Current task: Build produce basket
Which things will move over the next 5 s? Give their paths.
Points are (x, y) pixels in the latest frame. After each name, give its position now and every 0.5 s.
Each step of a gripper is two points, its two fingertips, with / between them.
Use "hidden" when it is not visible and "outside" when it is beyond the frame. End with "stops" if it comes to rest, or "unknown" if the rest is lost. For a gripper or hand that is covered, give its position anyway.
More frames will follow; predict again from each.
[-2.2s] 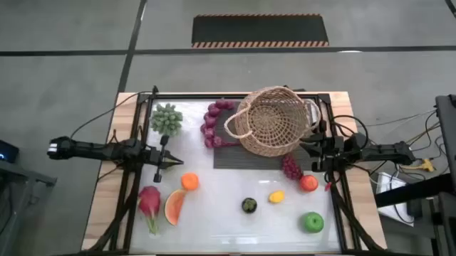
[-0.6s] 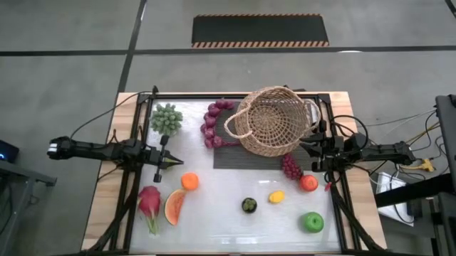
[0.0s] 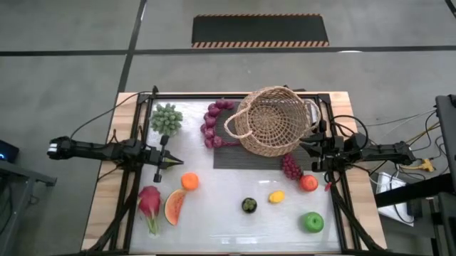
robot's left gripper: (184, 164)/(184, 164) (184, 164)/(184, 164) (184, 164)/(184, 164) (184, 161)/(184, 161) (185, 154)/(185, 154) (171, 143)/(171, 143) (165, 140)/(165, 140) (160, 137)/(160, 137) (155, 132)/(155, 132) stops
robot's right gripper: (293, 146)/(293, 143) (293, 146)/(293, 143) (293, 146)/(293, 143) (293, 146)/(293, 143) (294, 142)/(293, 140) (295, 141)/(295, 139) (303, 140)/(303, 137) (287, 138)/(287, 135) (261, 152)/(261, 149) (234, 141)/(234, 138) (209, 148)/(209, 144)

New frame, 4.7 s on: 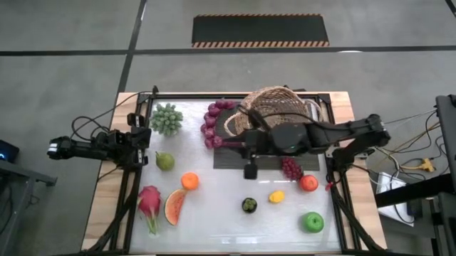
string of purple onions: (214, 125) (214, 125) (214, 125) (214, 125) (214, 125) (214, 125) (214, 125) (213, 125) (215, 119) (219, 110) (223, 100)
robot's right gripper: (223, 144)/(223, 141) (202, 146)/(202, 144) (195, 144)/(195, 144) (199, 153)/(199, 153) (210, 151)/(210, 142) (214, 150)/(215, 137) (217, 148)/(218, 135) (216, 145)/(217, 138) (212, 140)/(214, 133) (207, 124)/(210, 116) (224, 107)/(229, 97)

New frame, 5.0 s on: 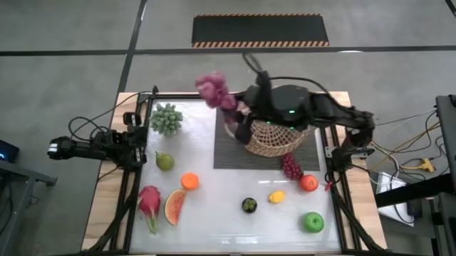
string of purple onions: (223, 100) (247, 103) (265, 112) (272, 120) (276, 125) (277, 127) (274, 127) stops
robot's left gripper: (151, 129)/(151, 129) (151, 129)/(151, 129) (152, 129)/(152, 129) (152, 129)/(152, 129) (152, 129)/(152, 129) (152, 129)/(152, 129) (152, 129)/(152, 129) (152, 129)/(152, 129) (152, 129)/(152, 129) (152, 129)/(152, 129) (160, 142)/(160, 142)
robot's right gripper: (224, 107)/(229, 97) (249, 109)/(255, 100) (266, 122)/(272, 114) (264, 130)/(270, 123) (274, 132)/(280, 125) (275, 129)/(282, 124) (261, 123)/(268, 117) (257, 124)/(267, 117) (257, 124)/(267, 117) (249, 158)/(253, 146) (246, 190)/(244, 177)

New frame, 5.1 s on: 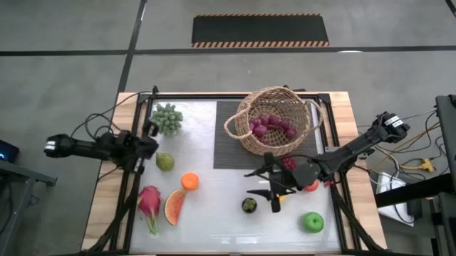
orange: (190, 181) (190, 181) (190, 181) (190, 181) (190, 181) (190, 181) (192, 178) (201, 173) (212, 171) (216, 176) (218, 178)
robot's left gripper: (164, 148)/(164, 148) (187, 138)/(187, 138) (208, 165)/(208, 165) (197, 184)/(197, 185) (190, 175)/(190, 188) (186, 174)/(186, 188) (188, 174)/(187, 185) (204, 163)/(205, 174) (212, 165)/(213, 178) (216, 170)/(217, 183) (217, 170)/(218, 184)
robot's right gripper: (246, 190)/(245, 177) (263, 180)/(261, 167) (272, 184)/(269, 171) (272, 185)/(268, 172) (270, 186)/(267, 174) (270, 186)/(267, 174) (270, 186)/(267, 174) (269, 186)/(266, 174) (265, 185)/(262, 170) (255, 185)/(253, 166) (254, 184)/(252, 162)

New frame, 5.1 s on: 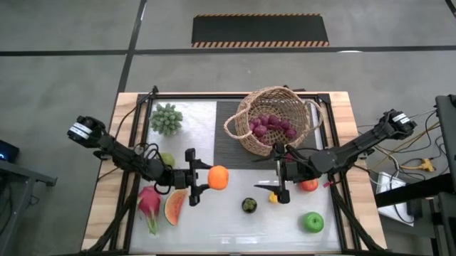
orange: (218, 178) (220, 180) (224, 178) (229, 175) (233, 173) (242, 161) (268, 124) (275, 126) (275, 128) (273, 131) (273, 132)
robot's left gripper: (217, 171)/(218, 184) (221, 172)/(221, 186) (232, 168)/(234, 181) (233, 166)/(235, 180) (234, 164)/(235, 181) (231, 154)/(236, 173) (228, 153)/(233, 171) (228, 153)/(233, 171) (228, 153)/(233, 171) (228, 153)/(233, 172) (222, 156)/(227, 172)
robot's right gripper: (254, 184)/(252, 162) (246, 183)/(245, 160) (238, 185)/(237, 163) (236, 182)/(235, 161) (235, 179)/(235, 164) (243, 173)/(243, 157) (264, 124)/(272, 115) (272, 125)/(279, 118) (265, 138)/(273, 127) (264, 135)/(272, 123) (258, 150)/(264, 134)

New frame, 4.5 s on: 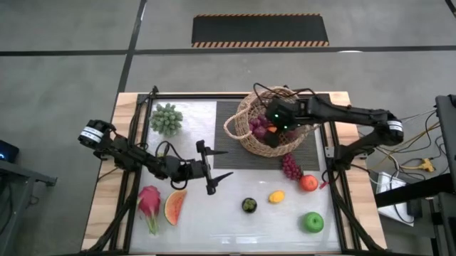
green pear: hidden hidden hidden hidden hidden hidden hidden hidden (217, 166) (234, 161) (256, 143)
robot's left gripper: (228, 153)/(233, 172) (222, 156)/(227, 172) (200, 164)/(207, 176) (172, 160)/(183, 169) (155, 147)/(167, 158) (155, 153)/(168, 160) (161, 155)/(170, 160) (180, 159)/(186, 164) (215, 160)/(216, 169) (236, 154)/(236, 164) (256, 134)/(258, 144)
robot's right gripper: (264, 135)/(272, 123) (258, 150)/(264, 134) (260, 162)/(264, 144) (259, 163)/(263, 146) (258, 164)/(262, 147) (258, 165)/(262, 148) (258, 165)/(262, 148) (262, 170)/(264, 152) (267, 176)/(268, 158) (282, 173)/(280, 154) (298, 175)/(294, 155)

